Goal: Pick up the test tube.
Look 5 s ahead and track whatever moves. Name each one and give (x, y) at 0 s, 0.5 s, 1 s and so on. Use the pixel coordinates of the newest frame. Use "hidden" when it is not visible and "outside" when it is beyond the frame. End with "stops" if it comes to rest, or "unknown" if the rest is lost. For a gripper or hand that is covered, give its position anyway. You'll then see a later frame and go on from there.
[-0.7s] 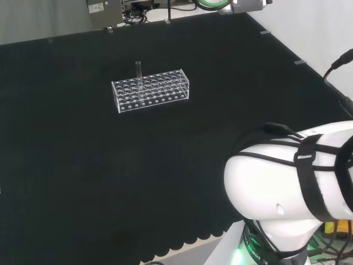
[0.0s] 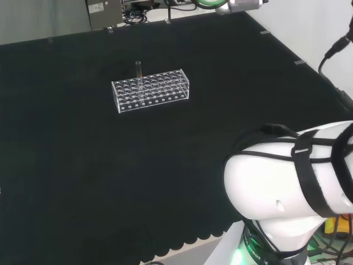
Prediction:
robot's hand: outside outside outside (142, 16) (138, 31) (138, 49) (139, 60) (140, 66) (139, 68) (132, 68) (131, 68)

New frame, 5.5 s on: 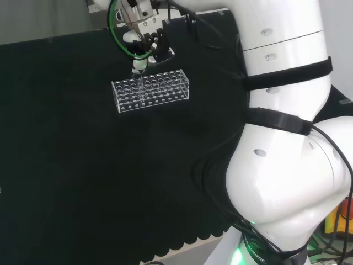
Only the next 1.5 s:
clear glass test tube: (140, 81) (139, 73) (141, 59) (143, 45)
robot's hand: (133, 68) (131, 58) (132, 47) (132, 29)

